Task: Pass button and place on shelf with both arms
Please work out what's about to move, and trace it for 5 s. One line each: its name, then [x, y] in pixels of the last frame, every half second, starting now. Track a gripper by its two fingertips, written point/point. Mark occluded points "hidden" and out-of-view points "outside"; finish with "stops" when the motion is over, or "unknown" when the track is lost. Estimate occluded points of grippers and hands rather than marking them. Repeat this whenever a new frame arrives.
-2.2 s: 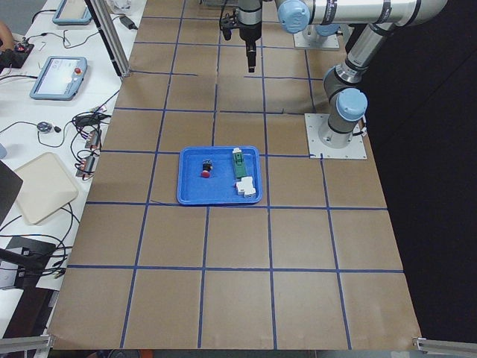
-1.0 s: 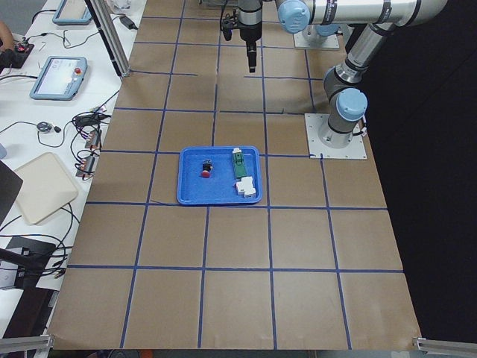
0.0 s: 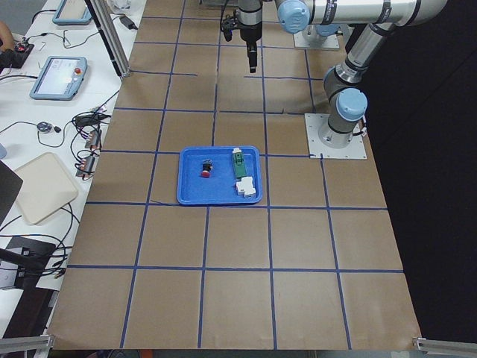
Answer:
robot's left gripper: [253, 73]/[251, 58] [252, 74]/[251, 59] [247, 85]/[242, 69] [243, 121]/[227, 106] [241, 151]/[219, 143] [226, 161]/[203, 158] [218, 169]/[196, 169] [218, 172]/[197, 173] stops

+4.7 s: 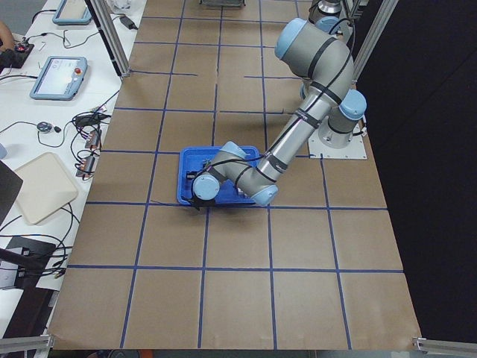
robot's left gripper: [216, 175]/[196, 173] [215, 174]/[199, 173] [212, 173]/[203, 173] [211, 171]/[202, 170] [203, 142]/[194, 140] [200, 91]/[190, 90] [210, 50]/[201, 49] [217, 28]/[209, 28] [221, 19]/[212, 18] [223, 15]/[215, 14] [225, 13]/[216, 13]

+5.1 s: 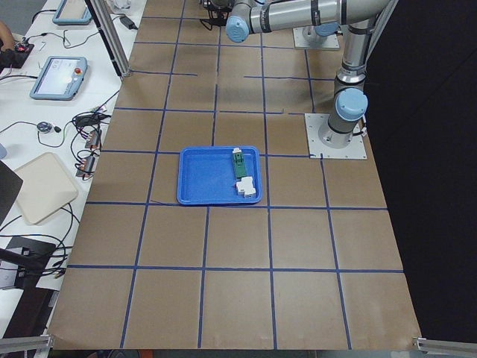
robot's left gripper: [225, 13]/[217, 13] [225, 13]/[217, 12] [225, 11]/[217, 11] [226, 10]/[217, 10] [226, 10]/[217, 9] [226, 10]/[217, 9] [231, 8]/[212, 6] [223, 21]/[203, 17] [213, 59]/[194, 49] [221, 70]/[209, 55] [231, 63]/[221, 47]
robot's right gripper: outside outside [232, 2]/[214, 3] [231, 4]/[215, 5] [227, 5]/[219, 5] [227, 4]/[219, 4] [227, 4]/[219, 4] outside outside outside outside

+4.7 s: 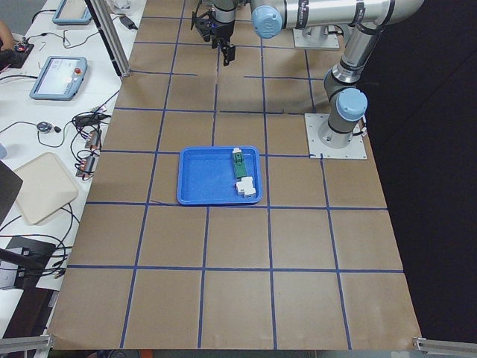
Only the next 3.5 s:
robot's left gripper: [225, 67]/[214, 52] [233, 63]/[223, 48] [240, 69]/[237, 53] [247, 69]/[245, 54] [245, 71]/[245, 56] [246, 73]/[245, 58] [247, 72]/[246, 56] [249, 71]/[248, 55]

